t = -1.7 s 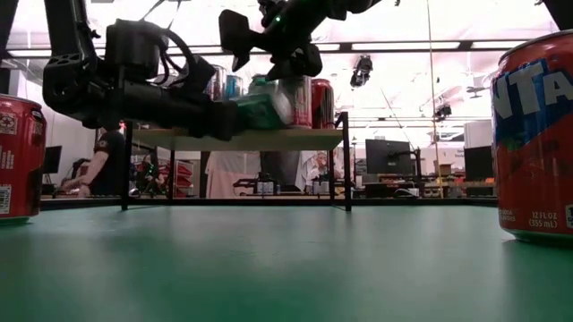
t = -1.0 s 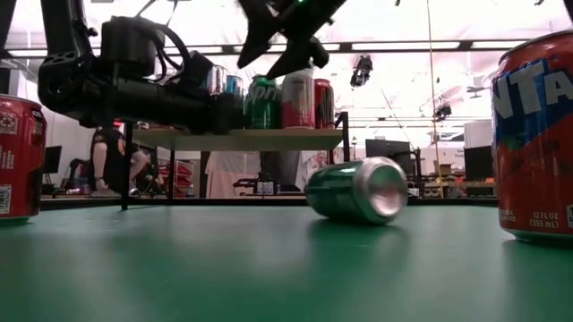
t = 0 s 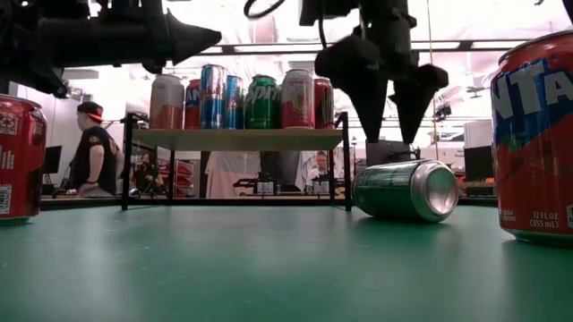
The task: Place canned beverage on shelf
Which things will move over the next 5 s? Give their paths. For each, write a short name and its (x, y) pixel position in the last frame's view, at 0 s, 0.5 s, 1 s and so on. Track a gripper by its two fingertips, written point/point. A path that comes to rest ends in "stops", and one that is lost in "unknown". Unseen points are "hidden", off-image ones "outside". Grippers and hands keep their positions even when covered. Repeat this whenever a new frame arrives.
green Sprite can: (405, 191) (387, 182) (348, 144) (248, 28) (248, 54) (247, 79) (246, 95) (244, 95) stops
robot's left gripper: (218, 37)/(219, 35) (215, 32)/(217, 31) (199, 8)/(200, 6) (195, 14)/(196, 13) (214, 63)/(215, 63) (230, 99)/(231, 99) (242, 112)/(244, 113) (246, 114)/(248, 114) (245, 110)/(247, 111) (247, 94)/(250, 95) (226, 76)/(228, 77)
robot's right gripper: (383, 138)/(413, 140) (406, 208)/(426, 193) (334, 129)/(354, 134) (241, 21)/(256, 36) (228, 58)/(252, 66) (231, 88)/(257, 91) (237, 96)/(262, 99) (230, 90)/(264, 93) (242, 29)/(275, 43) (268, 25)/(277, 33) (250, 49)/(250, 49)

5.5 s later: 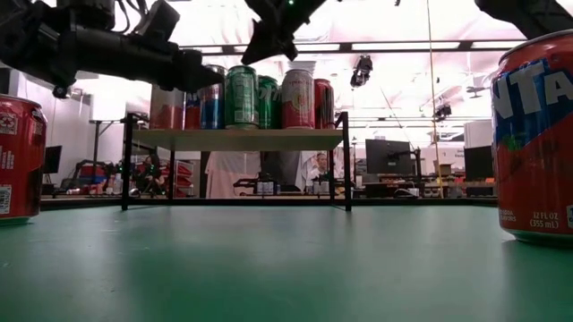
robot's left gripper: (219, 78)/(222, 78) (205, 45)/(208, 45) (215, 50)/(218, 50) (240, 82)/(243, 84) (250, 85)/(252, 87) (253, 81)/(256, 83) (236, 84)/(238, 86) stops
robot's right gripper: (244, 62)/(244, 62) (251, 66)/(251, 66) (251, 61)/(251, 61) (253, 64)/(253, 64) (246, 56)/(246, 56) (240, 68)/(240, 68) (247, 73)/(247, 73) (253, 54)/(253, 54) (272, 72)/(272, 72) (269, 83)/(269, 83) (262, 79)/(262, 79)

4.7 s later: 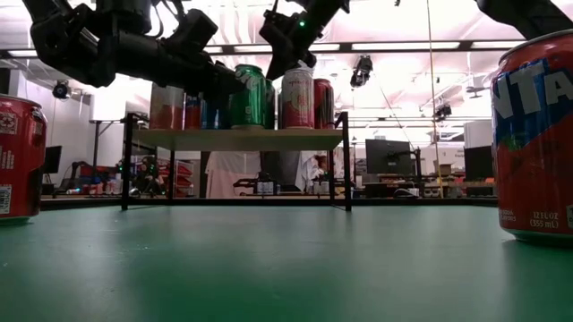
robot's left gripper: (240, 84)/(243, 85) (240, 84)/(243, 85) (240, 84)/(243, 85) (240, 84)/(243, 85) (240, 84)/(243, 85) (241, 82)/(243, 84) (231, 48)/(234, 49) (204, 7)/(207, 8) (190, 8)/(192, 9) (179, 1)/(182, 1) (170, 4)/(172, 4)
robot's right gripper: (266, 82)/(266, 82) (261, 77)/(261, 77) (287, 80)/(287, 80) (282, 83)/(282, 83) (283, 90)/(283, 90) (278, 87)/(278, 87) (296, 69)/(296, 69) (288, 70)/(288, 70) (279, 62)/(279, 62) (238, 41)/(238, 41) (217, 57)/(217, 57)

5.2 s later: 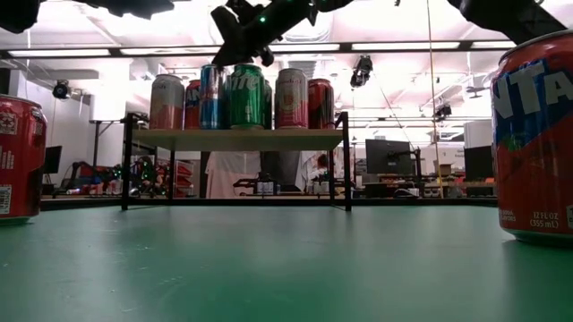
robot's left gripper: (170, 5)/(173, 6) (171, 13)/(174, 14) (179, 69)/(181, 71) (196, 89)/(199, 91) (202, 93)/(205, 95) (202, 91)/(205, 92) (198, 72)/(201, 74) (184, 27)/(186, 28) (178, 17)/(180, 17) stops
robot's right gripper: (213, 65)/(213, 65) (220, 64)/(220, 64) (220, 61)/(220, 61) (218, 59)/(218, 59) (218, 62)/(218, 62) (219, 60)/(219, 60) (233, 34)/(233, 34) (296, 59)/(296, 59) (295, 66)/(295, 66) (288, 73)/(288, 73) (282, 67)/(282, 67)

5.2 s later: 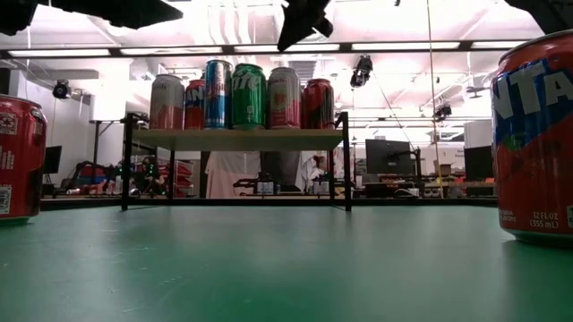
robot's left gripper: (180, 14)/(182, 14) (189, 10)/(190, 11) (189, 10)/(190, 11) (189, 10)/(190, 11) (189, 10)/(190, 11) (189, 10)/(190, 11) (188, 9)/(190, 10) (188, 9)/(190, 10) (188, 7)/(189, 8) outside outside
robot's right gripper: (278, 52)/(278, 52) (243, 34)/(243, 34) (241, 65)/(241, 65) (244, 71)/(244, 71) (255, 52)/(255, 52) (285, 73)/(285, 73) (282, 86)/(282, 86) (278, 83)/(278, 83) (287, 63)/(287, 63) (327, 67)/(327, 67) (323, 86)/(323, 86)

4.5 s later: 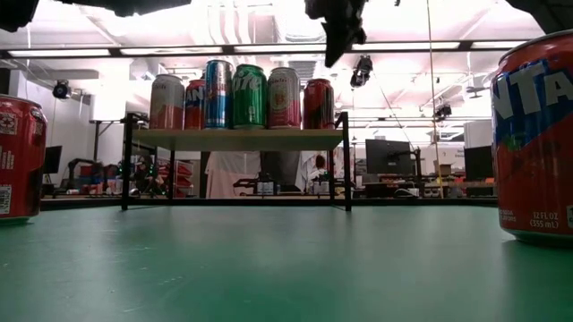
orange Fanta can: (557, 137) (557, 137) (557, 137) (557, 137) (557, 137) (557, 137) (557, 137) (557, 137) (520, 117) (483, 98) (407, 54)
robot's right gripper: (327, 67)/(327, 67) (323, 86)/(323, 86) (320, 87)/(320, 87) (315, 62)/(315, 62) (321, 19)/(321, 19) (422, 3)/(422, 3) outside outside outside outside/(524, 152) (423, 36)/(401, 56)

